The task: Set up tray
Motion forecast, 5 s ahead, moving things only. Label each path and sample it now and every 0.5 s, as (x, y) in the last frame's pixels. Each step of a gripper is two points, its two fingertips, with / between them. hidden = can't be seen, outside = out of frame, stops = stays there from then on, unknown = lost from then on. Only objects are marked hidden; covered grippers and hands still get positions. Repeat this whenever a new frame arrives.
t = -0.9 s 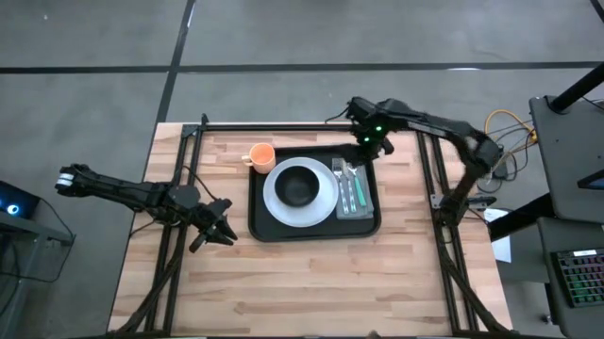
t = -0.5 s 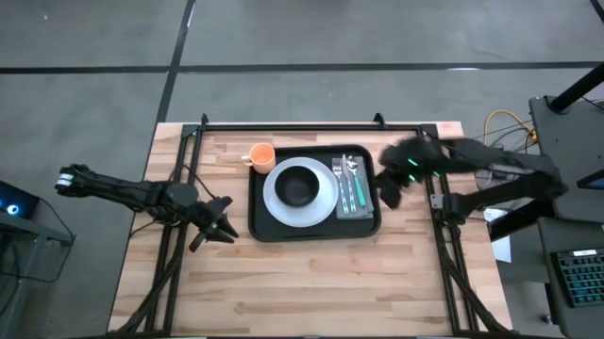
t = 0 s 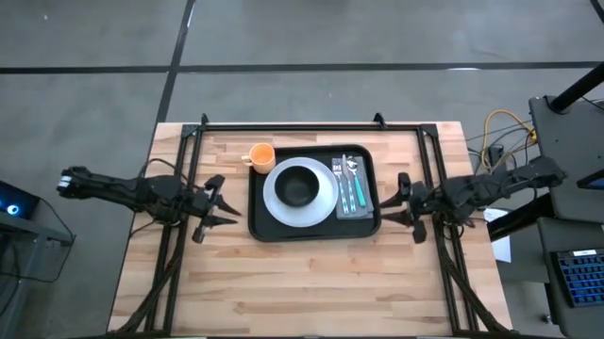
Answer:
robot's left gripper: (242, 216)/(240, 221) (230, 215)/(228, 220) (231, 220)/(229, 225) (235, 218)/(233, 223) (235, 220)/(233, 224) (234, 222)/(231, 226) (233, 221)/(231, 225) (234, 220)/(231, 224) (241, 206)/(241, 210) (244, 197)/(245, 201) (245, 202)/(246, 206)
robot's right gripper: (379, 215)/(377, 207) (379, 234)/(376, 226) (388, 244)/(383, 237) (389, 242)/(384, 235) (402, 241)/(397, 233) (409, 236)/(404, 229) (407, 237)/(403, 229) (406, 236)/(402, 230) (384, 205)/(383, 200) (380, 206)/(380, 202) (378, 208)/(378, 203)

